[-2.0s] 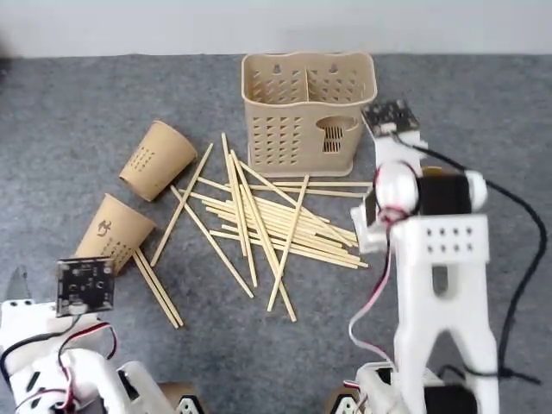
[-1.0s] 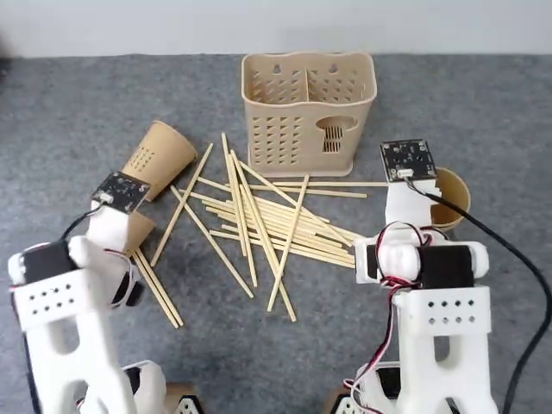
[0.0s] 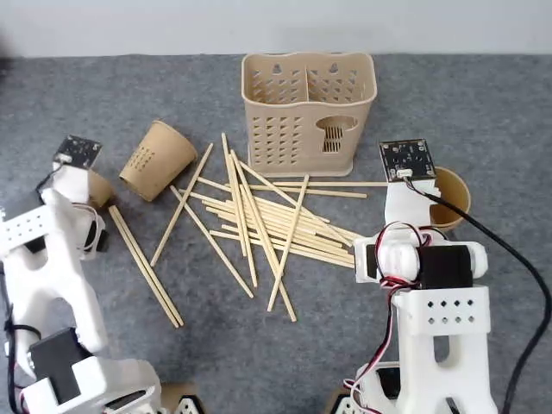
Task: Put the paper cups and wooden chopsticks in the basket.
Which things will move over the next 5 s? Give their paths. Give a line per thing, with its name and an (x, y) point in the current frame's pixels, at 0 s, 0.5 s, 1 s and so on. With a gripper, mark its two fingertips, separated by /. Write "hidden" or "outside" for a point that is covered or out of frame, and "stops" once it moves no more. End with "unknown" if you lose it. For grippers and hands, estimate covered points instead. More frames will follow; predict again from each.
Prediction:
brown paper cup: (78, 201) (55, 187) (41, 179) (47, 181) (51, 184) (49, 184) (48, 184) (45, 183) (47, 181) (47, 181) (34, 163)
left gripper: (53, 220)/(104, 239) (22, 177)/(76, 179) (30, 160)/(96, 166) (4, 134)/(54, 145) (13, 145)/(67, 164) (17, 154)/(72, 175) (21, 166)/(73, 194) (17, 171)/(66, 196) (22, 183)/(76, 210) (22, 183)/(76, 210) (9, 168)/(65, 192)

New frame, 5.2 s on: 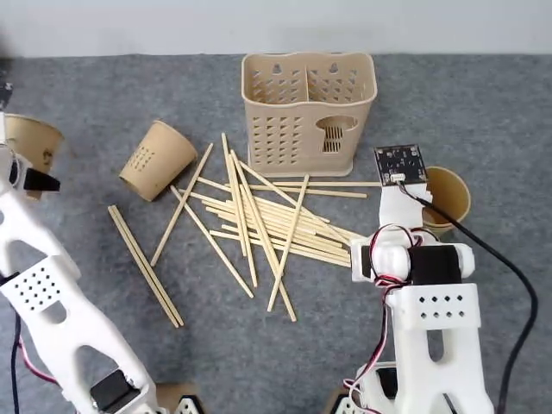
brown paper cup: (28, 155) (11, 125) hidden hidden hidden (162, 57) (241, 103) (270, 127) (281, 163) (287, 187) (287, 198)
left gripper: (4, 162)/(60, 185) (1, 135)/(45, 152) outside outside outside (143, 83)/(239, 91) (212, 120)/(299, 140) (243, 141)/(321, 162) (256, 173)/(328, 204) (260, 194)/(325, 229) (258, 205)/(321, 240)
right gripper: (378, 238)/(426, 235) (378, 243)/(426, 239) (378, 254)/(427, 249) (384, 263)/(433, 257) (394, 267)/(442, 261) (404, 272)/(451, 266) (409, 283)/(458, 276) (409, 284)/(458, 278) (403, 274)/(451, 269) (387, 256)/(434, 250) (344, 235)/(385, 217)

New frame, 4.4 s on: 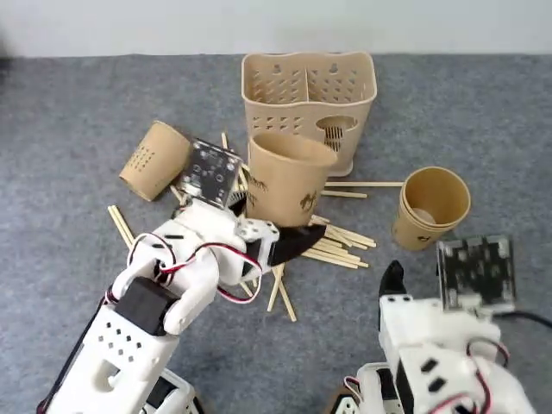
brown paper cup: (287, 185) (287, 196) (286, 205) (284, 206) (280, 208) (278, 205) (270, 195) (267, 206) (268, 206) (269, 227) (271, 284)
left gripper: (260, 191)/(326, 227) (259, 202)/(322, 238) (257, 211)/(319, 247) (256, 212)/(317, 248) (254, 213)/(314, 249) (250, 209)/(313, 245) (235, 191)/(304, 225) (233, 202)/(302, 237) (233, 203)/(302, 237) (233, 208)/(303, 242) (233, 220)/(305, 263)
right gripper: (396, 260)/(444, 257) (352, 239)/(395, 223) (313, 220)/(351, 195) (295, 212)/(330, 186) (294, 211)/(322, 184) (304, 206)/(325, 184) (326, 194)/(347, 174) (338, 189)/(362, 172) (363, 182)/(396, 171) (365, 188)/(406, 178) (346, 200)/(386, 186)

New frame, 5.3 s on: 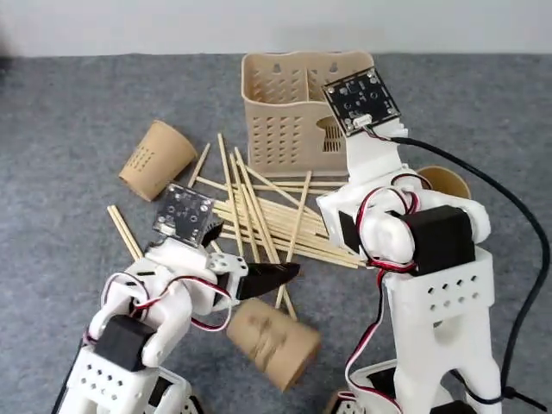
brown paper cup: (273, 342) (219, 382) (219, 382) (219, 382) (219, 382) (219, 382) (219, 382) (219, 382) (217, 382) (216, 382) (234, 334)
left gripper: (223, 221)/(300, 267) (153, 202)/(241, 217) (166, 199)/(254, 212) (41, 202)/(131, 171) (23, 223)/(110, 194) (17, 232)/(104, 205) stops
right gripper: (340, 204)/(379, 189) (340, 217)/(379, 200) (332, 231)/(371, 210) (278, 263)/(308, 231) (246, 366)/(259, 334) (238, 412)/(244, 386) (239, 412)/(246, 393) (238, 412)/(247, 393) (240, 409)/(247, 394) (241, 405)/(247, 395) (264, 349)/(270, 338)

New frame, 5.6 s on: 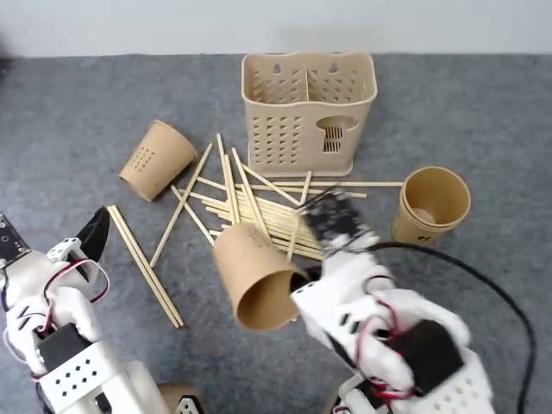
brown paper cup: (257, 276) (330, 217) (393, 180) (427, 189) (432, 200) stops
brown paper cup: (159, 160) (159, 160) (159, 160) (159, 160) (159, 160) (159, 160) (159, 160) (159, 160) (159, 160) (157, 162) (146, 169)
wooden chopstick: (182, 204) (182, 204) (182, 204) (182, 204) (182, 204) (182, 204) (182, 204) (182, 204) (182, 204) (180, 206) (170, 217)
left gripper: (19, 233)/(106, 206) (28, 240)/(112, 215) (31, 246)/(114, 219) (39, 254)/(119, 227) (38, 262)/(115, 232) (27, 275)/(98, 237) (17, 285)/(84, 241) (14, 290)/(79, 244) (12, 294)/(75, 248) stops
right gripper: (292, 281)/(298, 270) (367, 232)/(376, 223) (425, 193)/(436, 189) (449, 200)/(462, 201) (431, 210)/(449, 211) (384, 204)/(411, 200) (337, 196)/(372, 187) (286, 174)/(325, 167) (236, 152)/(279, 146) (194, 139)/(238, 132) (183, 160)/(222, 147)

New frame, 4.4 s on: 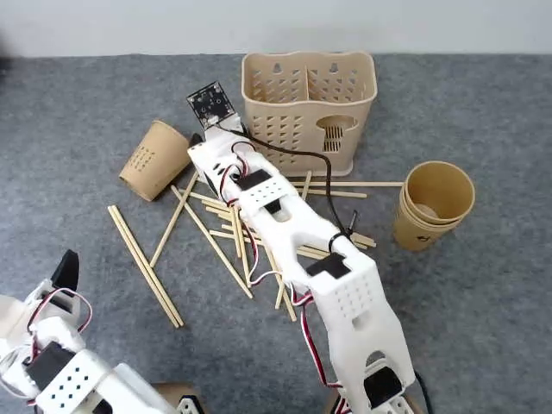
brown paper cup: (159, 160) (148, 167) (138, 177) (131, 191) (131, 191) (131, 191) (122, 203) (126, 180) (196, 150) (366, 128) (409, 176)
wooden chopstick: (182, 204) (172, 215) (166, 221) stops
left gripper: (10, 298)/(72, 250) (10, 298)/(72, 250) (10, 298)/(72, 250) (10, 298)/(72, 250) (10, 298)/(72, 250) (12, 298)/(74, 251) (13, 298)/(74, 252) (13, 298)/(74, 252) (13, 299)/(75, 252) (16, 299)/(77, 253) (20, 297)/(83, 253)
right gripper: (196, 135)/(241, 129) (186, 156)/(225, 144) (171, 179)/(204, 160) (148, 205)/(175, 175) (163, 194)/(189, 163) (153, 193)/(178, 149) (142, 201)/(154, 181) (147, 179)/(155, 169) (226, 158)/(236, 149) (397, 155)/(410, 150) (430, 190)/(444, 187)

